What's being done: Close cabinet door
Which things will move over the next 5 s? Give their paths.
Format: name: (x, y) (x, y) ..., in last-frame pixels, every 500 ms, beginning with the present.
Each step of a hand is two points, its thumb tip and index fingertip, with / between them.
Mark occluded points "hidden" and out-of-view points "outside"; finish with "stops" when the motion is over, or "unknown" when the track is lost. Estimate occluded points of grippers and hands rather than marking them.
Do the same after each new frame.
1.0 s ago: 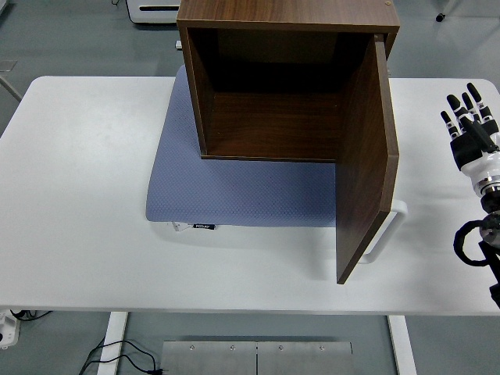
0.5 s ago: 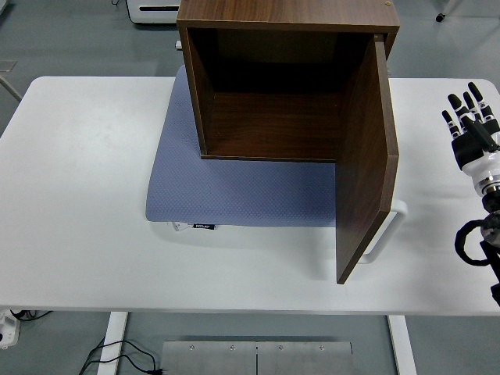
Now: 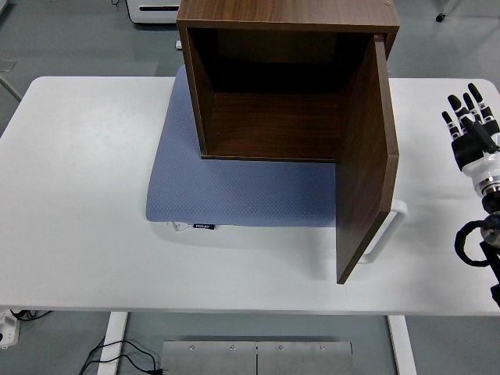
wooden cabinet door with white handle: (366, 161) (366, 161) (366, 161) (366, 161) (366, 161) (366, 161) (366, 161) (366, 161) (364, 161) (329, 156) (302, 131)
black and white robot hand: (451, 96)/(470, 84) (452, 97)/(473, 84) (453, 96)/(473, 84) (455, 97)/(475, 84) (465, 112)/(485, 91) (468, 137)/(486, 102) (453, 181)/(466, 136) (410, 230)/(418, 174) (362, 253)/(385, 201) (326, 245)/(327, 179) (289, 239)/(286, 172)

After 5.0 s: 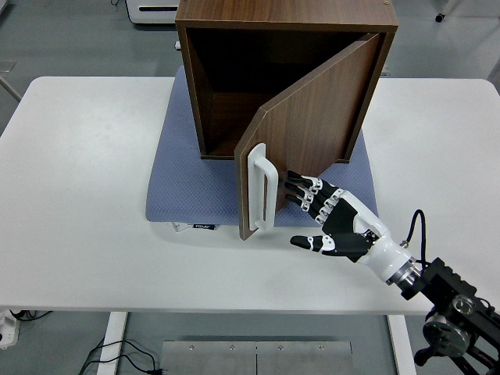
wooden cabinet door with white handle: (302, 132) (292, 117) (286, 103) (285, 94) stops
black and white robot hand: (291, 240)/(287, 173) (260, 223)/(256, 159) (242, 192)/(240, 135) (236, 155)/(239, 106) (233, 142)/(238, 94) (235, 173)/(232, 116) (290, 192)/(286, 134) (367, 174)/(373, 119) (403, 140)/(417, 95) (410, 110)/(433, 81) (392, 110)/(411, 88)

